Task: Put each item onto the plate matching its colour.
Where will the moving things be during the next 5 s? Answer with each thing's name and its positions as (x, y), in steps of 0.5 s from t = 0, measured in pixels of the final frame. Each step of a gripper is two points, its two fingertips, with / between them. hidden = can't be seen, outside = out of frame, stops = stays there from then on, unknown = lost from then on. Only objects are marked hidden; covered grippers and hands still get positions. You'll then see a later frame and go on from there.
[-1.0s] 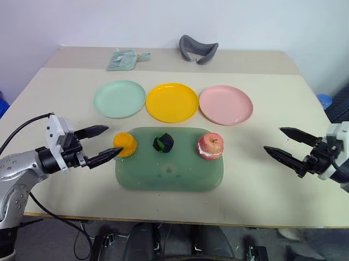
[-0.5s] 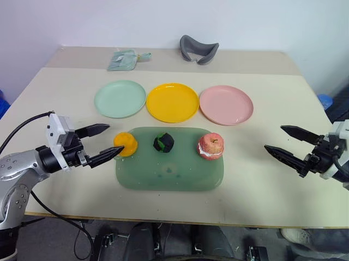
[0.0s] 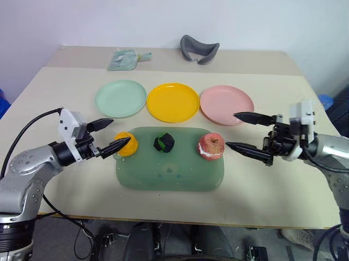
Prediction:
yellow-orange lump: (125, 144) (125, 144) (124, 124) (122, 103) (157, 87) (162, 91) (164, 96) (166, 98) stops
black and green ball: (164, 142) (164, 142) (164, 142) (164, 142) (164, 142) (164, 142) (164, 142) (165, 142) (166, 142) (159, 134) (138, 113)
left gripper: (114, 120)/(131, 138) (117, 127)/(135, 142) (113, 113)/(133, 125) (110, 99)/(132, 108) (149, 83)/(167, 90) (154, 88)/(170, 94) (153, 89)/(173, 96) (158, 98)/(173, 114) (158, 120)/(167, 141) (151, 123)/(159, 140) (129, 106)/(142, 114)
right gripper: (233, 115)/(225, 143) (204, 117)/(202, 150) (205, 111)/(200, 141) (206, 104)/(198, 133) (217, 80)/(196, 95) (236, 103)/(214, 121) (241, 108)/(219, 126) (247, 127)/(228, 146) (251, 139)/(234, 161) (246, 133)/(229, 156) (242, 130)/(226, 153)

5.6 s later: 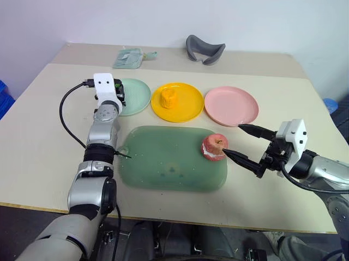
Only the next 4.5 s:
black and green ball: (113, 89) (107, 97) (106, 98) (105, 98) (106, 98) (106, 98) (106, 98) (103, 98) stops
red apple: (214, 147) (214, 147) (214, 147) (214, 147) (214, 147) (214, 148) (212, 144) (210, 116) (218, 99) (224, 100)
left gripper: (104, 86)/(121, 83) (96, 88)/(124, 86) (136, 99)/(157, 109) (187, 118)/(194, 141) (166, 129)/(172, 154) (165, 129)/(171, 154) (164, 130)/(171, 155) (157, 132)/(166, 157) (148, 132)/(160, 156) (145, 130)/(159, 154)
right gripper: (238, 126)/(222, 150) (237, 126)/(221, 150) (235, 125)/(219, 148) (231, 128)/(215, 148) (216, 130)/(203, 150) (216, 134)/(203, 153) (215, 131)/(203, 146) (217, 105)/(202, 117) (225, 88)/(210, 98) (238, 85)/(220, 94)

